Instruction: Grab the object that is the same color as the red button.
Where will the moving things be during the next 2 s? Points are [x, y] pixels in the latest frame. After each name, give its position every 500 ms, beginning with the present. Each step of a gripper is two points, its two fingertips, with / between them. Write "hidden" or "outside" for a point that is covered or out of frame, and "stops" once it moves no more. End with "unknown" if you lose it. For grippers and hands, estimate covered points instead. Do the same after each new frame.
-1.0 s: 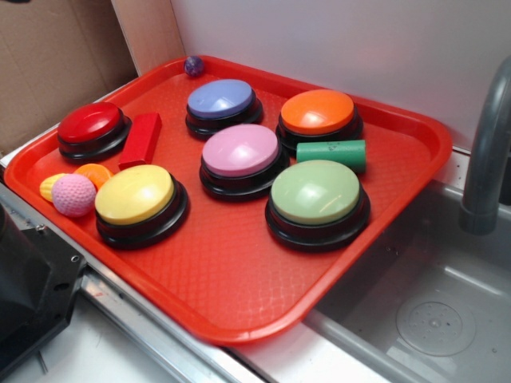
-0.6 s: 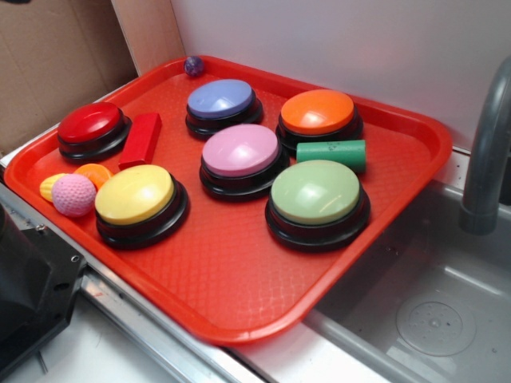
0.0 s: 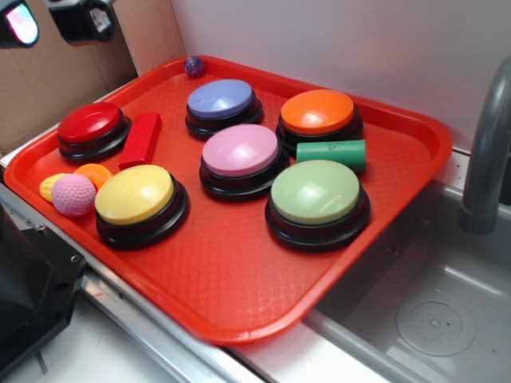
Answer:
robot's right gripper: [36, 47]/[97, 43] [77, 100]/[139, 89] [103, 145]/[160, 134] [114, 165]/[169, 156] [125, 167]/[165, 159]

